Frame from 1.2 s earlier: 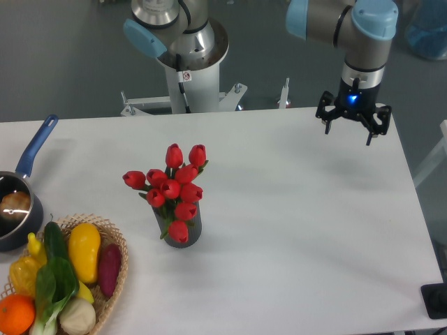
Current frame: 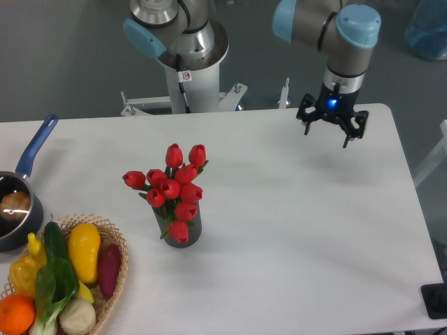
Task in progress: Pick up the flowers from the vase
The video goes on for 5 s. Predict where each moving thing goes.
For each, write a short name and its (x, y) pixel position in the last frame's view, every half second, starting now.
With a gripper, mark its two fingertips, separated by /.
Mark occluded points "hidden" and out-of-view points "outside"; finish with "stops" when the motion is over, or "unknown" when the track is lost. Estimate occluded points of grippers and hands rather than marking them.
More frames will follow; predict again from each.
gripper: (343, 144)/(308, 133) (313, 166)/(277, 152) (279, 185)/(242, 166) (249, 198)/(214, 173) (229, 203)/(195, 175) (221, 204)/(189, 176) (230, 200)/(198, 174) (217, 194)/(186, 166) (198, 202)/(168, 172) (180, 200)/(167, 187) (175, 188)/(175, 188)

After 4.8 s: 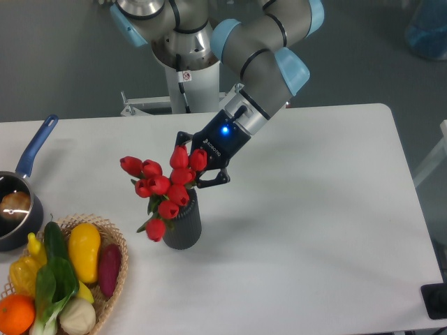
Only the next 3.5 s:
red tulip bouquet: (167, 188) (171, 179) (193, 160) (224, 139) (265, 132) (282, 152) (297, 166) (308, 168)
gripper: (175, 191)/(174, 190) (179, 181)/(179, 181) (196, 164)/(196, 164) (223, 144)/(223, 144) (265, 143)/(262, 142) (289, 157)/(287, 156) (300, 159)/(300, 159) (323, 152)/(323, 152)

